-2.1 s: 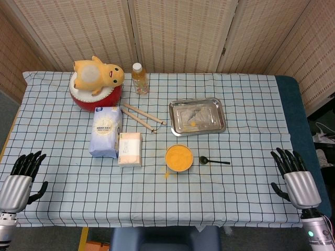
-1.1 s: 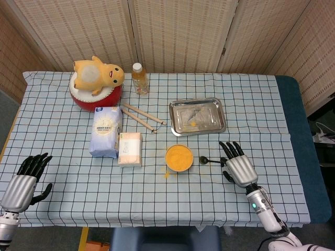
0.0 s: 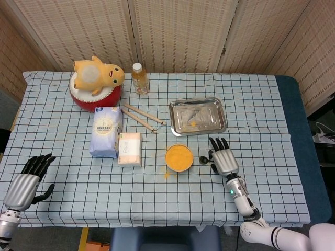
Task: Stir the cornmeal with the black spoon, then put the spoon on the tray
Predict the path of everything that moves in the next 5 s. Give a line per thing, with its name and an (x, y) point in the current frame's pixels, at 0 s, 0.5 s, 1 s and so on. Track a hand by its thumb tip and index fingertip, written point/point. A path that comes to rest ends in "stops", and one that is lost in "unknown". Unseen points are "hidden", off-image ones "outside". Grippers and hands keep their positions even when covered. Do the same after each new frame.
black spoon: (213, 161) (213, 161) (213, 161) (213, 160) (208, 154) (192, 151) (181, 153) (181, 153) (181, 153) (181, 155) (182, 157)
right robot hand: (212, 164)/(210, 158) (210, 162)/(209, 159) (210, 162)/(209, 159) (210, 161)/(209, 158) (205, 156)/(204, 152) (189, 152)/(188, 149) (182, 153)/(181, 149) (192, 151)/(190, 146) (196, 150)/(194, 145) stops

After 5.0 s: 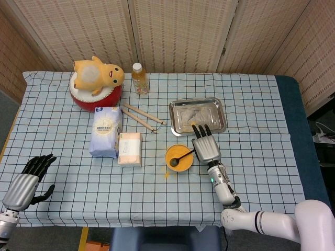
black spoon: (182, 157) (182, 156) (182, 156) (182, 155) (181, 153) (181, 152) (183, 149) (183, 150) (184, 152) (186, 151) (179, 152)
right robot hand: (196, 151)/(194, 146) (196, 150)/(194, 145) (196, 149)/(195, 144) (196, 149)/(194, 145) (195, 150)/(193, 145) (195, 149)/(193, 144) (196, 144)/(194, 140) (192, 147)/(190, 143) (194, 148)/(192, 144) (197, 147)/(195, 142) (189, 148)/(187, 144)

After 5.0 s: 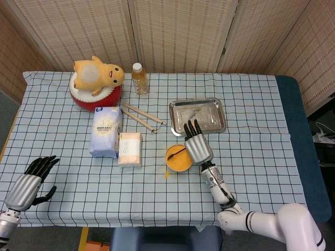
black spoon: (179, 152) (183, 154) (188, 157) (189, 159) (184, 156) (191, 159) (190, 158) (186, 155) (183, 151) (187, 149) (183, 149)
right robot hand: (188, 148)/(186, 144) (193, 151)/(191, 147) (198, 153)/(197, 149) (199, 154)/(197, 150) (194, 151)/(192, 147) (201, 153)/(199, 149) (200, 153)/(198, 149) (196, 150)/(195, 146) (195, 147)/(193, 143) (199, 145)/(198, 141) (193, 146)/(191, 142)

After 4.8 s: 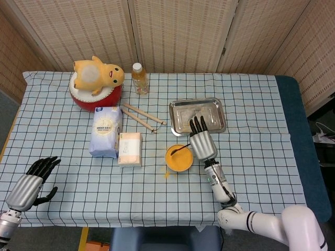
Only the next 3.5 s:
black spoon: (183, 147) (183, 152) (187, 150) (188, 138) (192, 125) stops
left robot hand: (57, 187)/(61, 160) (57, 186)/(60, 159) (57, 187)/(61, 159) (58, 187)/(62, 159) (57, 186)/(61, 158) (57, 186)/(61, 158) (56, 184)/(60, 158) (52, 179)/(53, 152)
right robot hand: (193, 144)/(191, 140) (193, 149)/(191, 145) (198, 146)/(197, 142) (200, 135)/(198, 131) (203, 125)/(202, 120) (203, 127)/(202, 122) (209, 133)/(204, 113) (258, 167)/(257, 140)

